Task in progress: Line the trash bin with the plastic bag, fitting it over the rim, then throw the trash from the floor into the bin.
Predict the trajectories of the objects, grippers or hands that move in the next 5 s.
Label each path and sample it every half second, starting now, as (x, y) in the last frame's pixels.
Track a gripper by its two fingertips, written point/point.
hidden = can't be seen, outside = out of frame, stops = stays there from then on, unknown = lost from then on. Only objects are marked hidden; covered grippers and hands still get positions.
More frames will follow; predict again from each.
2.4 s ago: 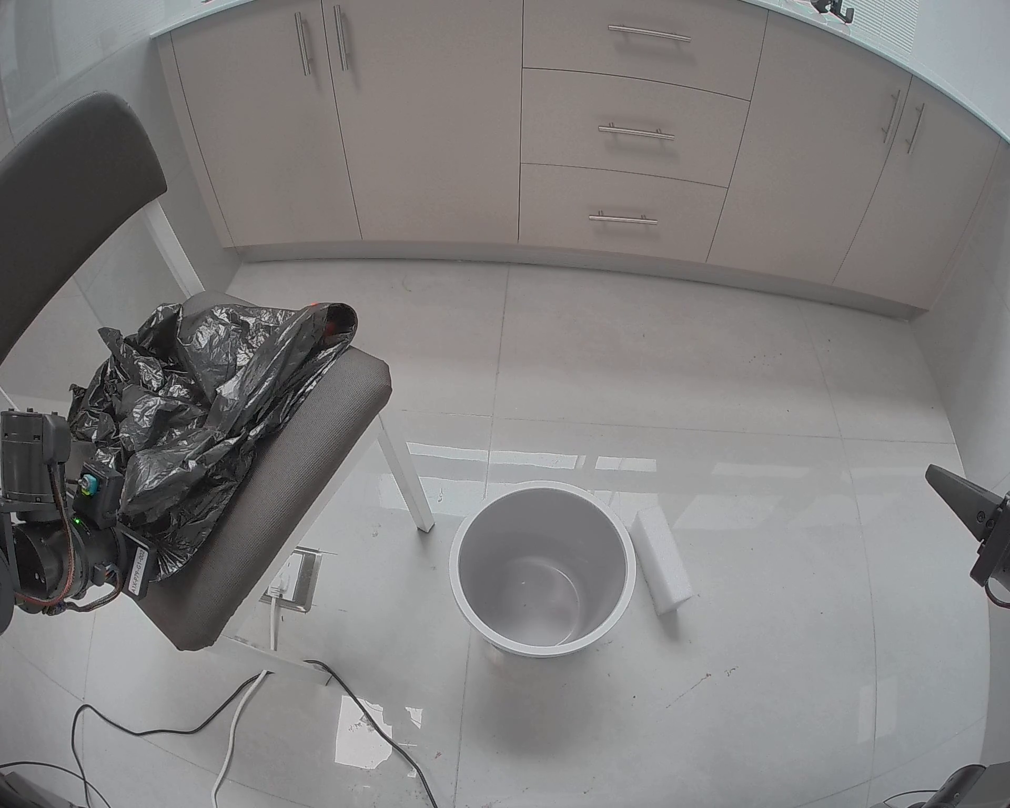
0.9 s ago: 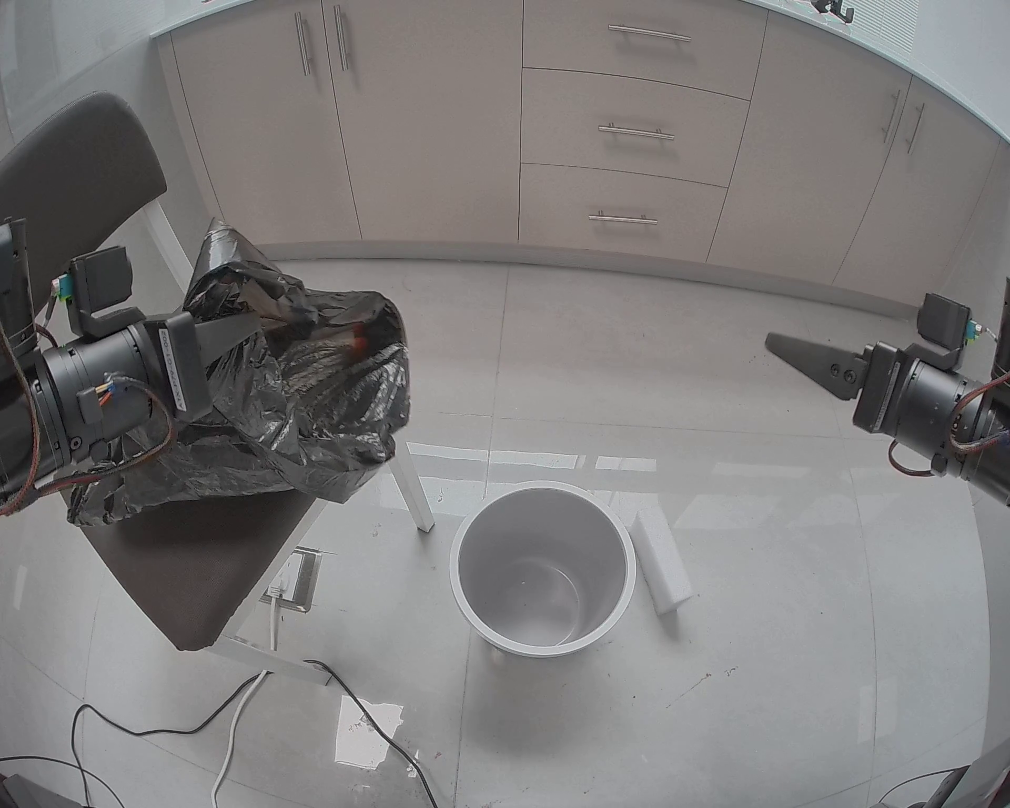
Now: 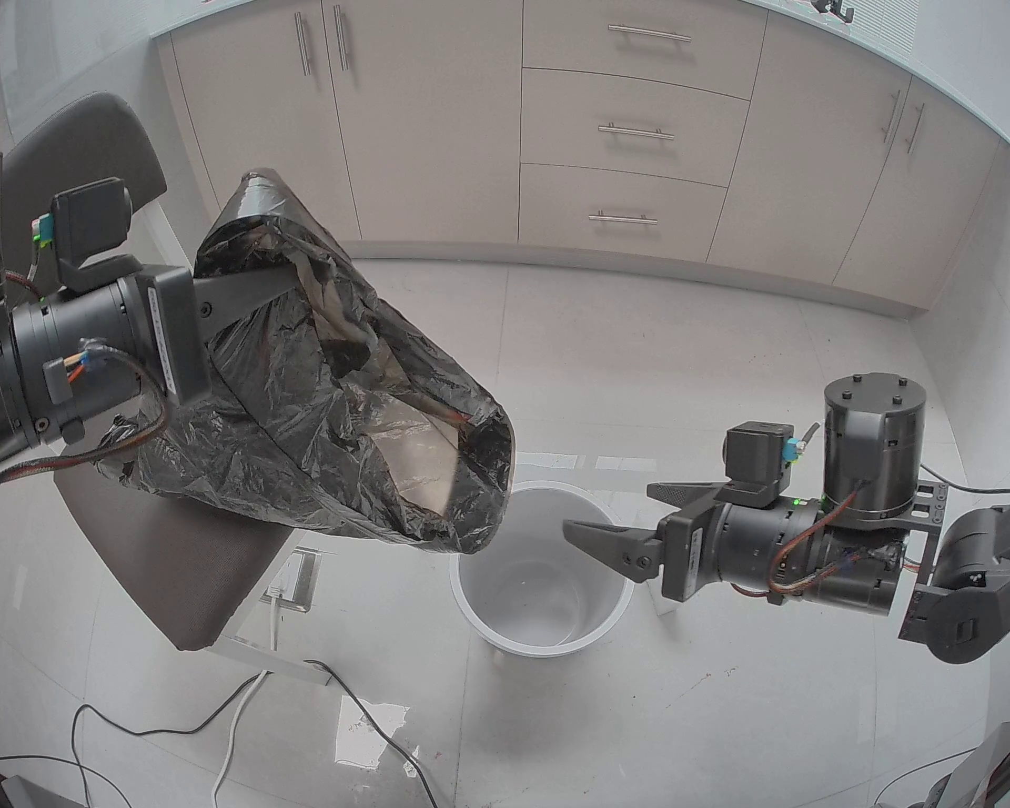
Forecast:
black plastic trash bag: (324, 395) (344, 417) (338, 410) (357, 417) (423, 470) (527, 518) (619, 529) (615, 574) (615, 581) (603, 585) (583, 585)
robot's left gripper: (290, 281)/(294, 281) (291, 276)/(295, 277) (285, 275)/(288, 276) (282, 298)/(285, 299) (308, 368)/(311, 368) (424, 410)/(428, 410) (513, 452)/(517, 452) (550, 498)/(555, 498) (567, 532)/(571, 533) (565, 533)/(569, 533) (549, 536)/(553, 536)
robot's right gripper: (571, 525)/(652, 490) (522, 515)/(605, 486) (525, 513)/(589, 492) (579, 501)/(583, 499) (646, 534)/(649, 532) (725, 542)/(727, 539) (771, 513)/(773, 510) (732, 578)/(734, 576) (724, 584)/(726, 582) (670, 561)/(672, 559) (648, 583)/(651, 581)

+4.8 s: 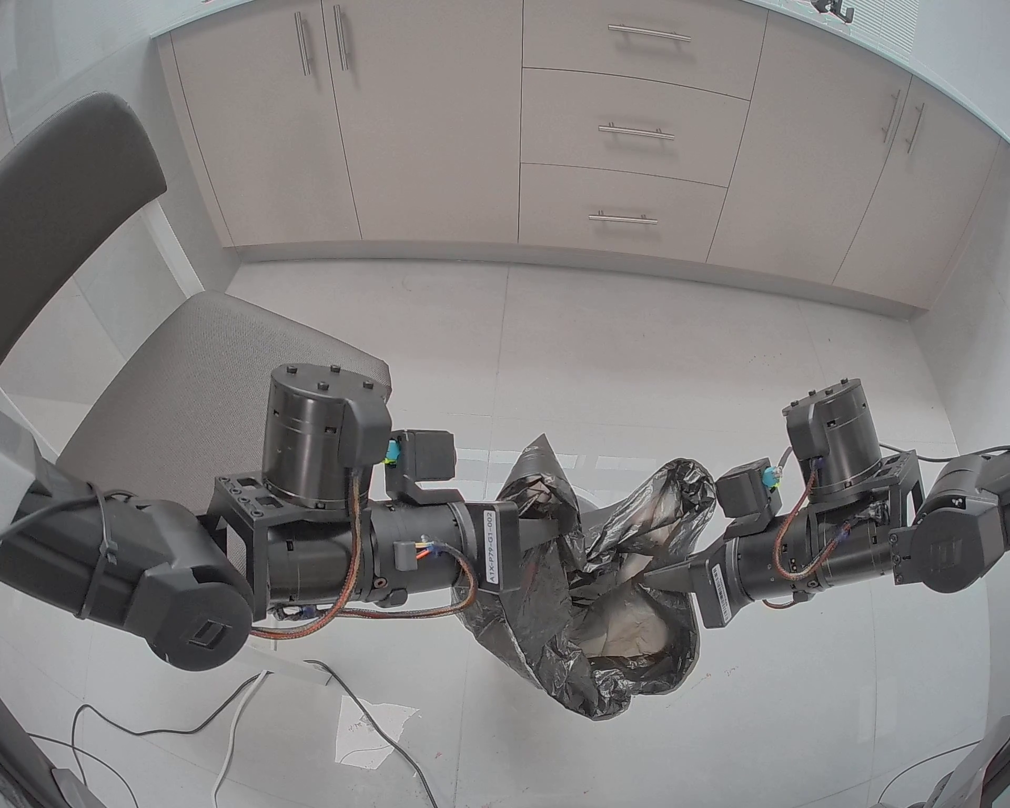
black plastic trash bag: (584, 585) (577, 579) (562, 570) (546, 572) (538, 575) (540, 583) (552, 596) stops
robot's left gripper: (550, 533)/(554, 533) (546, 520)/(549, 520) (524, 530)/(527, 530) (501, 533)/(504, 532) (491, 535)/(494, 535) (488, 546)/(491, 546) (513, 575)/(516, 575) (513, 574)/(516, 574) (510, 572)/(513, 572) stops
robot's right gripper: (651, 578)/(653, 576) (635, 560)/(638, 558) (614, 575)/(617, 573) (588, 579)/(590, 577) (578, 581)/(580, 580) (585, 573)/(587, 572) (616, 595)/(618, 594) (632, 595)/(634, 594) (642, 595)/(644, 594) (625, 588)/(684, 563) (605, 573)/(666, 539)

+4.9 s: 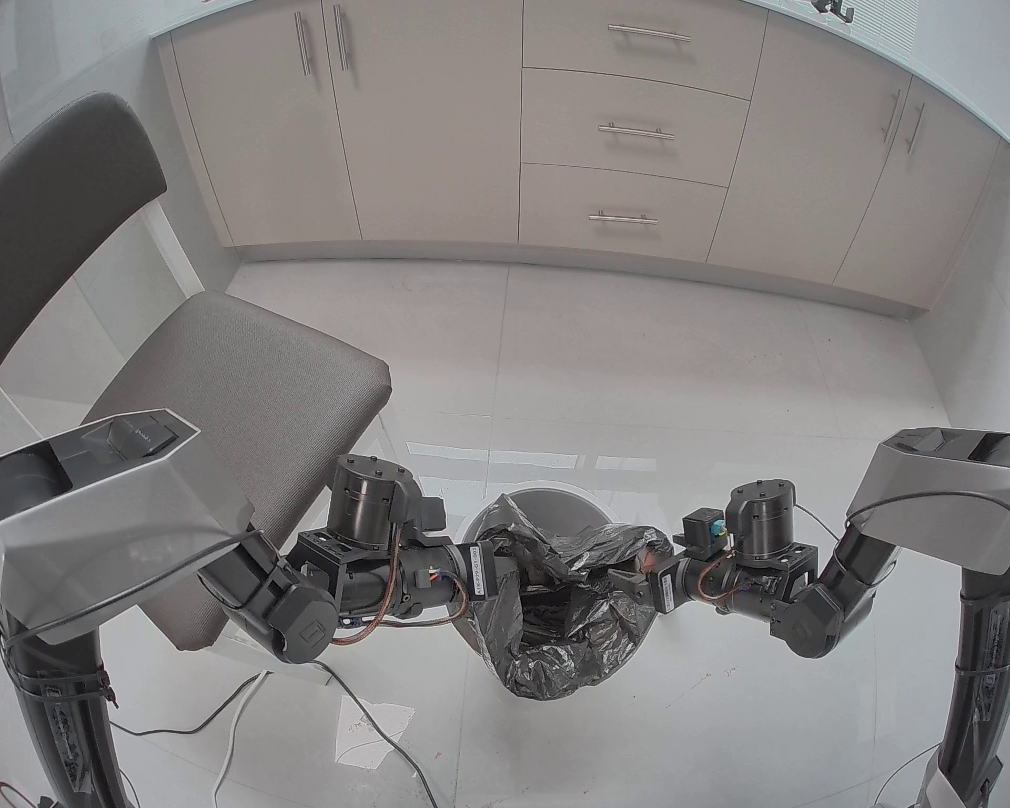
black plastic trash bag: (557, 597) (557, 591) (556, 585) (553, 579) (551, 574) (549, 569) (547, 564) (546, 560) (541, 554) stops
robot's left gripper: (510, 568)/(513, 567) (507, 562)/(510, 562) (498, 560)/(501, 560) (476, 539)/(479, 540) (446, 533)/(448, 534) (444, 524)/(447, 525) (439, 520)/(442, 521) (436, 529)/(438, 531) (436, 520)/(438, 521) (429, 519)/(447, 530) (400, 495)/(468, 533)
robot's right gripper: (615, 572)/(676, 540) (580, 540)/(644, 507) (581, 521)/(645, 490) (581, 510)/(645, 480) (580, 500)/(643, 471) (579, 495)/(642, 467) (574, 474)/(637, 449) (575, 467)/(637, 444) stops

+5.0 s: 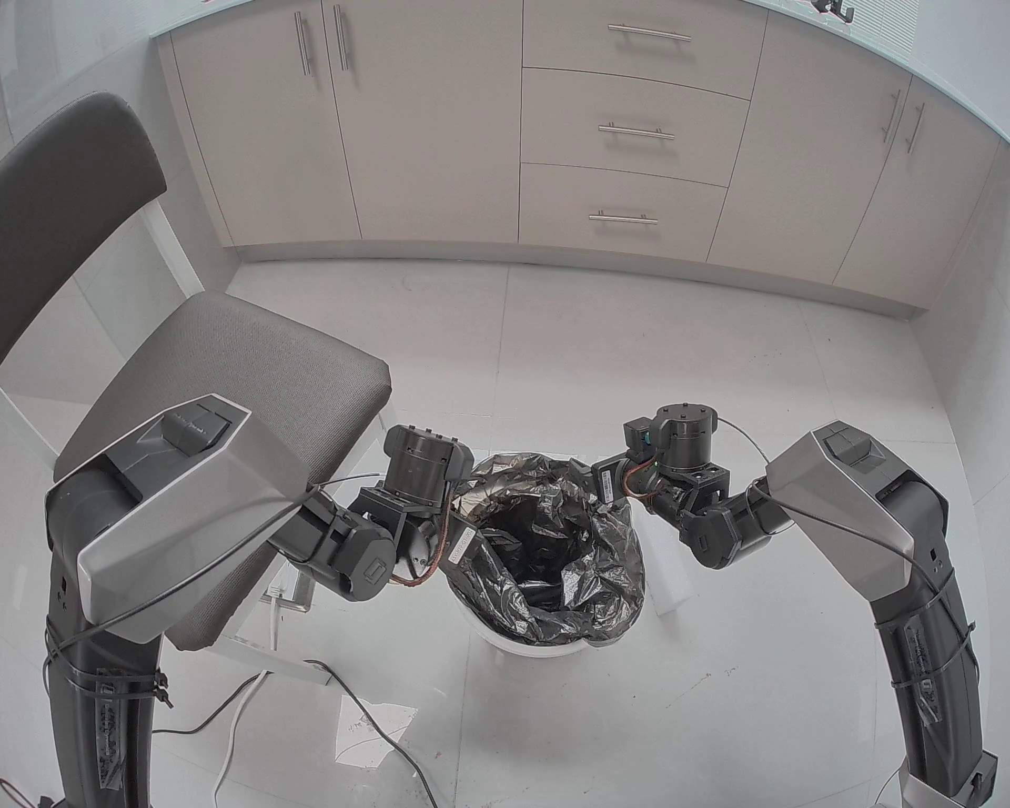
robot's left gripper: (400, 495)/(468, 533) (389, 519)/(457, 556) (431, 548)/(502, 588) (422, 579)/(489, 621) (405, 597)/(471, 647) (450, 603)/(523, 647) (453, 605)/(530, 644) (423, 590)/(506, 623) (415, 580)/(499, 611) stops
robot's right gripper: (577, 461)/(638, 439) (588, 488)/(650, 463) (618, 501)/(683, 474) (628, 510)/(693, 483) (628, 513)/(694, 486) (627, 522)/(692, 495) (576, 594)/(642, 551) (528, 636)/(588, 584) (507, 640)/(565, 590) (512, 692)/(567, 639) (499, 735)/(552, 677)

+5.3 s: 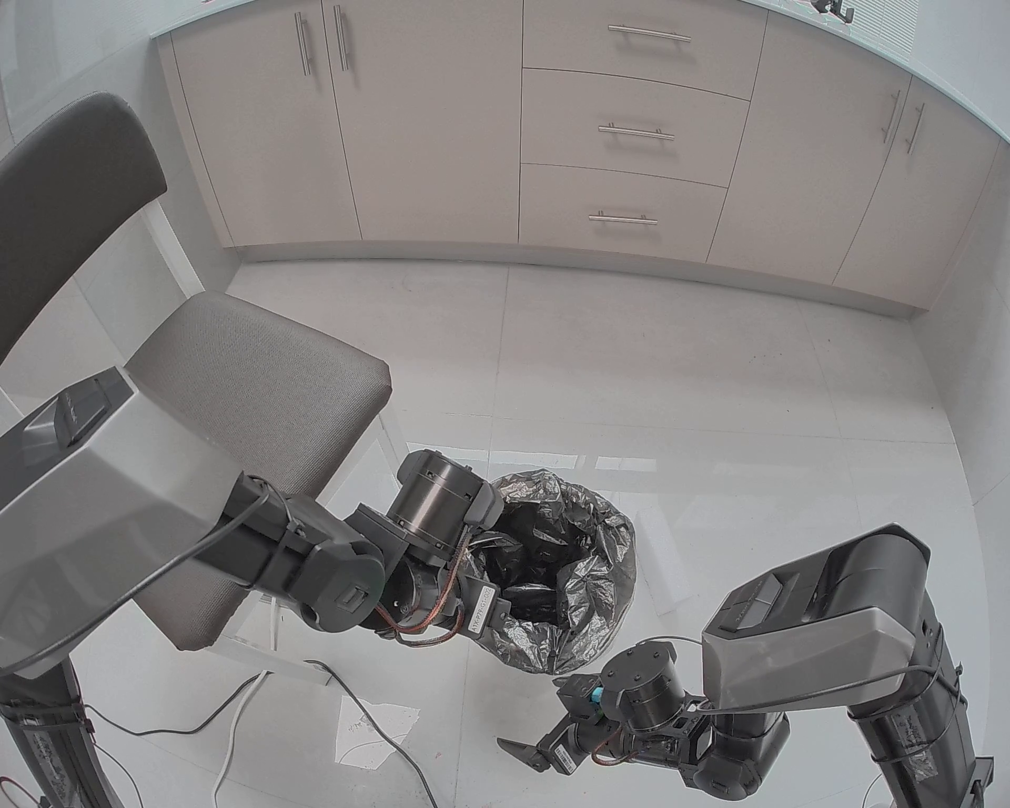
robot's left gripper: (416, 583)/(499, 613) (417, 584)/(500, 614) (417, 584)/(499, 615) (417, 585)/(500, 615) (418, 586)/(500, 616) (419, 590)/(501, 620) (419, 590)/(501, 621) (419, 591)/(501, 622) (415, 575)/(498, 604) (406, 564)/(485, 587) (406, 569)/(484, 593)
robot's right gripper: (504, 738)/(557, 683) (492, 715)/(550, 661) (489, 706)/(548, 652) (495, 687)/(554, 638) (501, 731)/(558, 681) (506, 718)/(565, 674) (509, 712)/(568, 676) (499, 678)/(563, 645) (566, 553)/(640, 536) (583, 554)/(651, 536) (599, 586)/(663, 568)

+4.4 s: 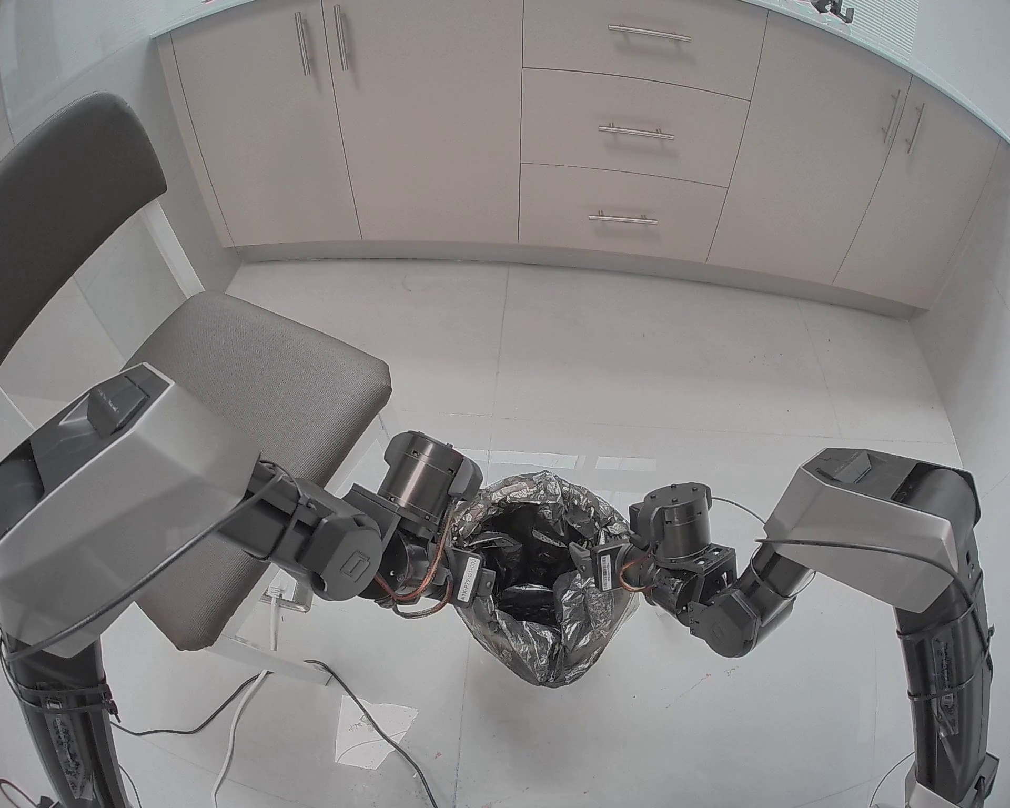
robot's left gripper: (405, 561)/(485, 585) (406, 569)/(484, 593) (405, 569)/(484, 593) (406, 570)/(484, 594) (408, 573)/(485, 596) (455, 601)/(540, 615) (516, 632)/(602, 647) (547, 658)/(630, 665) (549, 651)/(629, 659) (531, 660)/(610, 672) (562, 698)/(645, 712)
robot's right gripper: (579, 546)/(648, 529) (594, 584)/(659, 566) (603, 579)/(668, 561) (571, 532)/(639, 514) (591, 524)/(655, 509) (591, 532)/(657, 515) (613, 498)/(682, 488) (625, 479)/(694, 473) (628, 477)/(696, 472) stops

